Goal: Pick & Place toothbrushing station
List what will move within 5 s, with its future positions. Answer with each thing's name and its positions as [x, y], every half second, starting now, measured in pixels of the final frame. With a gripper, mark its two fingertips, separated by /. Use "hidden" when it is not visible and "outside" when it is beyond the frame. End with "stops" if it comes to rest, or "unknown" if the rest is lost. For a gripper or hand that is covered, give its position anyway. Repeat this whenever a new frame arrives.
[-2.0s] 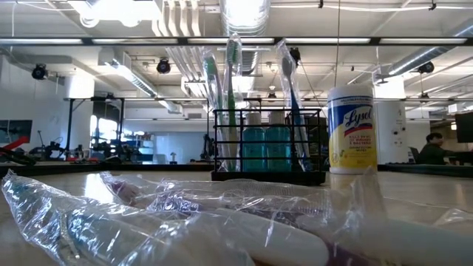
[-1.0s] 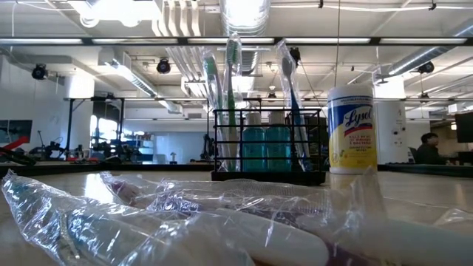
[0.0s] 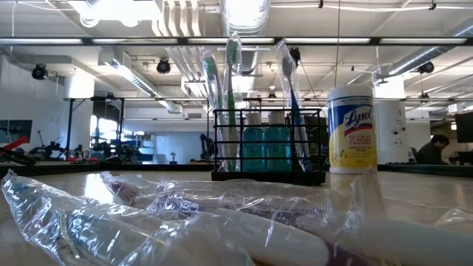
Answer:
wrapped orange toothbrush: hidden [296, 2] [302, 27] [302, 62] [301, 86] [303, 93] [307, 103] stops
robot's left gripper: outside outside [98, 4]/[96, 2] [97, 3]/[94, 1] [97, 3]/[95, 1] [96, 6]/[95, 4] [97, 6]/[96, 5] [102, 32]/[101, 31] [105, 46]/[104, 45] [104, 50]/[103, 49] [100, 49]/[98, 47]
robot's right gripper: outside outside [300, 8]/[300, 9] [291, 49]/[291, 49] [289, 75]/[290, 75] [288, 55]/[292, 61] outside/[299, 10] outside outside [252, 26]/[252, 26] [222, 86]/[223, 87]

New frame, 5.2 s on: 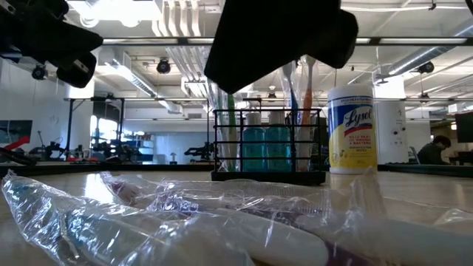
wrapped teal-blue toothbrush: [133, 233] [133, 233] [133, 233] [133, 233] [126, 233] [122, 151] [122, 68] hidden hidden [210, 7] [214, 16]
wrapped purple and white toothbrush: [314, 222] [314, 222] [314, 222] [314, 222] [314, 222] [302, 206] [290, 190] stops
wrapped purple and white toothbrush: [236, 220] [236, 220] [236, 220] [236, 220] [236, 220] [225, 208] [214, 197] stops
robot's left gripper: [99, 50]/[97, 48] [96, 52]/[94, 50] [97, 51]/[95, 49] [103, 52]/[101, 50] [103, 54]/[101, 52] [102, 57]/[100, 55] [101, 49]/[99, 47] [82, 29]/[78, 27] [78, 17]/[74, 14] outside [130, 7]/outside
robot's right gripper: [215, 79]/[223, 88] [204, 102]/[236, 124] [186, 149]/[217, 159] [57, 106]/[106, 130] [8, 229]/[72, 225] [90, 218]/[93, 217] outside outside outside outside outside

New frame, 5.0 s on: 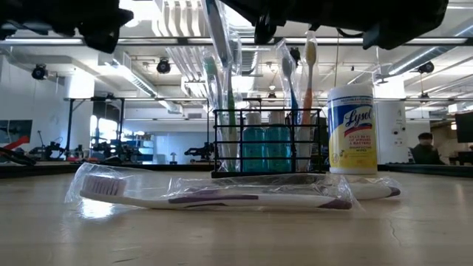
wrapped teal-blue toothbrush: [214, 16] [209, 14] [205, 12] [201, 10] [190, 12] [152, 21] [167, 38] [193, 54] [212, 62] [218, 72] [225, 96]
robot's left gripper: [130, 7]/outside outside outside outside outside outside [166, 15]/[165, 14] [194, 32]/[193, 32] [212, 27]/[211, 26] [220, 49]/[220, 48] [228, 77]/[227, 76]
robot's right gripper: outside outside outside outside outside outside outside [301, 6]/[301, 6] [297, 0]/[297, 0] [298, 0]/[298, 0] outside

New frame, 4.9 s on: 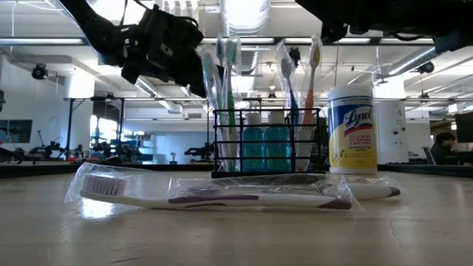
wrapped teal-blue toothbrush: [224, 93] [227, 109] [227, 112] stops
robot's left gripper: [227, 72]/[226, 71] [232, 96]/[230, 95] [232, 74]/[221, 64] outside [114, 9]/[113, 8] [111, 25]/[111, 25] [116, 57]/[115, 57] [111, 45]/[111, 45] [110, 38]/[110, 37] [115, 45]/[115, 45] [116, 59]/[115, 59]
robot's right gripper: outside outside outside outside outside outside [332, 25]/[332, 25] [342, 31]/[342, 31] [354, 45]/[354, 45] [367, 44]/[367, 44] [346, 35]/[346, 35]

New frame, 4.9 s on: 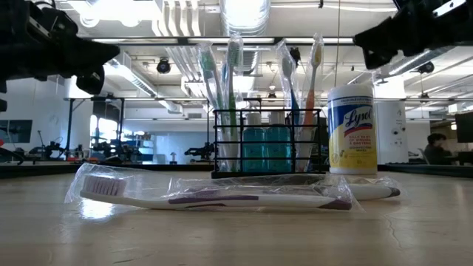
wrapped purple and white toothbrush: [290, 190] [290, 190] [290, 190] [288, 190] [285, 190] [282, 190] [278, 142] [271, 69] hidden hidden [236, 2]
robot's left gripper: [116, 55]/[115, 55] [115, 66]/[115, 66] [115, 67]/[115, 66] [115, 67]/[114, 67] [115, 66]/[114, 65] [116, 66]/[114, 65] [116, 66]/[114, 64] [94, 15]/[91, 12] [104, 7]/[99, 3] [170, 3]/outside outside
robot's right gripper: [354, 40]/[354, 40] outside outside [377, 67]/[377, 67] [381, 128]/[362, 128] [365, 204]/[345, 193] [366, 182]/[364, 181] [301, 18]/[300, 19] outside outside [239, 8]/[239, 9]

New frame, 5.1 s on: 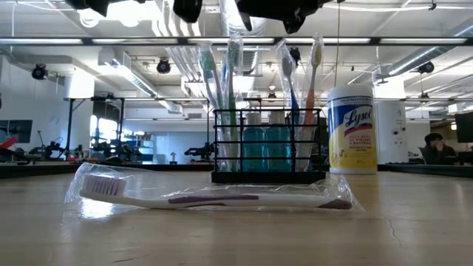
wrapped purple and white toothbrush: [236, 2] [237, 2] [238, 2] hidden [180, 11] [208, 19] [249, 1] [240, 1] stops
robot's right gripper: [239, 9]/[239, 10] [240, 17]/[241, 18] [240, 12]/[240, 14] outside outside outside outside outside outside outside outside

